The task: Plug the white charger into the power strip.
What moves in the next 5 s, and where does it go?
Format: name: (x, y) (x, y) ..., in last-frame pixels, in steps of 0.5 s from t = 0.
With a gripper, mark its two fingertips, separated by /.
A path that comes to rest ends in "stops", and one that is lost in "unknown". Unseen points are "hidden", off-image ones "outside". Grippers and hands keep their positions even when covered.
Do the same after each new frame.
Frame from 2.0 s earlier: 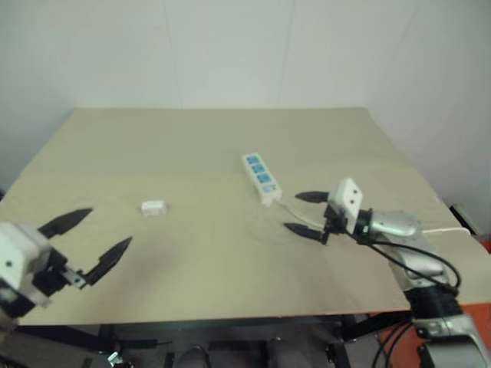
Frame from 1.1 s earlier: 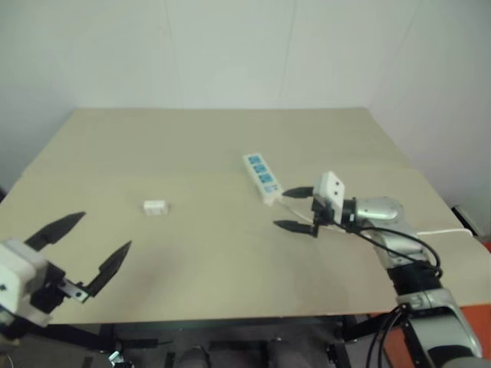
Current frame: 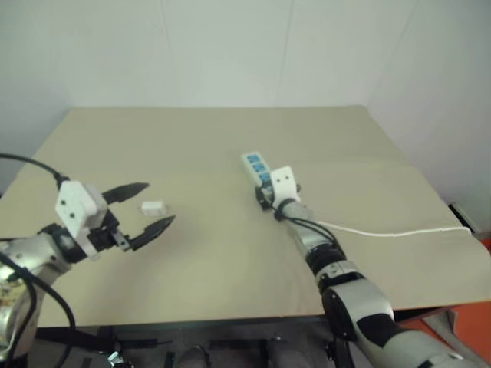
white power strip with blue sockets: (262, 178) (252, 177) (238, 210) (234, 240) (232, 242) (227, 245) (223, 249) (217, 253) stops
left gripper: (149, 185)/(176, 215) (147, 186)/(175, 217) (148, 190)/(176, 221) (149, 191)/(176, 222) (147, 186)/(171, 218) (140, 172)/(160, 205) (133, 158)/(149, 193) (140, 163)/(136, 195) (150, 181)/(140, 208) (155, 194)/(149, 219) (162, 195)/(159, 217)
right gripper: (288, 179)/(256, 188) (271, 183)/(248, 192) (261, 208)/(247, 229) (259, 229)/(251, 259) (256, 230)/(249, 261) (250, 231)/(243, 262) (244, 233)/(237, 263) (238, 236)/(234, 267) (238, 238)/(234, 269) stops

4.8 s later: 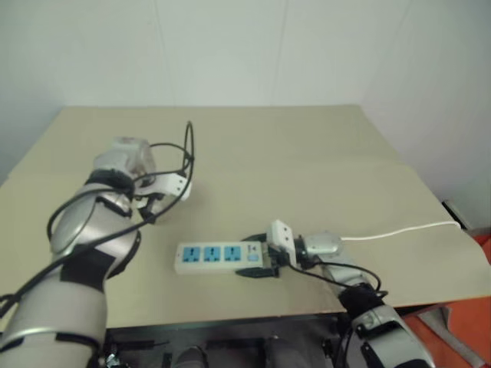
white charger: (149, 209) (161, 196) (173, 184) (188, 171) (209, 180) (219, 222) (225, 237) (227, 239) (228, 241) (227, 245) (225, 247)
left gripper: (157, 199)/(153, 222) (169, 187)/(167, 208) (180, 175)/(180, 194) (193, 161)/(197, 178) (212, 167)/(222, 182) (224, 207)/(231, 223) (233, 224)/(236, 240) (234, 227)/(238, 242) (234, 229)/(239, 245) (233, 234)/(237, 248) (231, 236)/(236, 251)

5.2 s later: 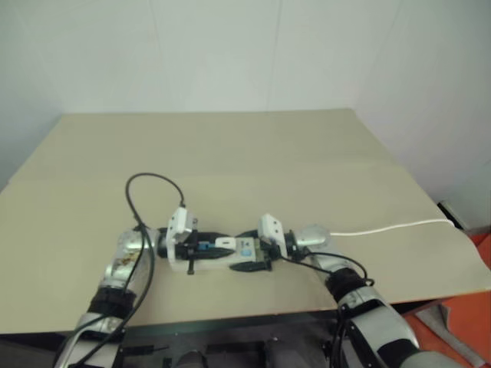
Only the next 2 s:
left gripper: (231, 237)/(236, 251) (229, 238)/(235, 258) (211, 227)/(209, 261) (175, 225)/(171, 265) (147, 238)/(149, 280)
right gripper: (235, 236)/(229, 267) (236, 237)/(229, 268) (233, 237)/(228, 268) (252, 235)/(249, 269) (298, 216)/(295, 248)

